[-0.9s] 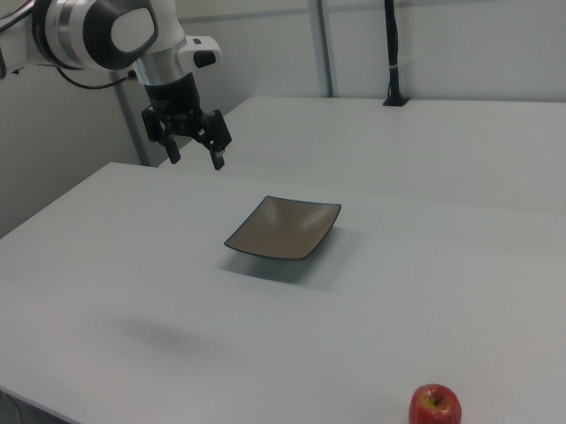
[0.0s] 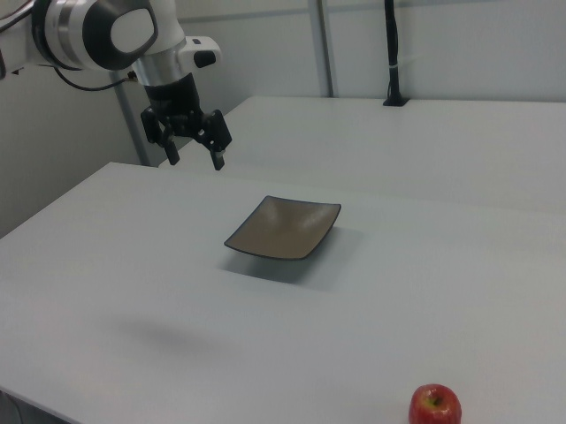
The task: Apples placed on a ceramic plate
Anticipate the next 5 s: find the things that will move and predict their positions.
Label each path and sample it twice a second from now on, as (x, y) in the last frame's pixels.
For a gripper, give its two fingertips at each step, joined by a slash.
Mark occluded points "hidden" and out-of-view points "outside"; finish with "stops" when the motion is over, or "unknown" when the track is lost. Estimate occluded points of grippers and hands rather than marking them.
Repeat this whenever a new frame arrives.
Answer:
gripper: (219, 168)/(178, 164) (223, 181)/(173, 186) (218, 188)/(166, 193) (258, 196)/(205, 200) (345, 215)/(288, 223) (419, 270)/(358, 278) (444, 338)/(383, 345) (454, 377)/(396, 390) (462, 395)/(405, 413) (461, 409)/outside (458, 413)/outside

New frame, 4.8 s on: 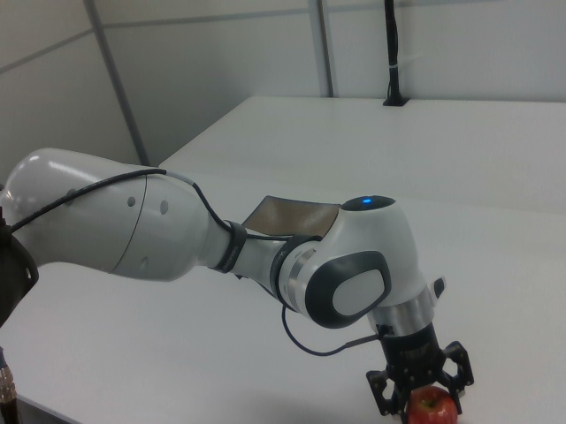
red apple: (432, 411) (432, 406) (388, 354) (323, 282) (258, 210) (242, 184) (256, 197) (273, 216) (285, 228) (287, 225) (289, 223)
gripper: (458, 413)/outside (458, 412)/outside (434, 355)/(385, 368) (355, 261)/(305, 268) (273, 198)/(229, 197) (261, 190)/(222, 188) (290, 204)/(257, 205) (303, 215)/(273, 217) (302, 228)/(274, 230) (305, 228)/(270, 230) (295, 200)/(259, 202)

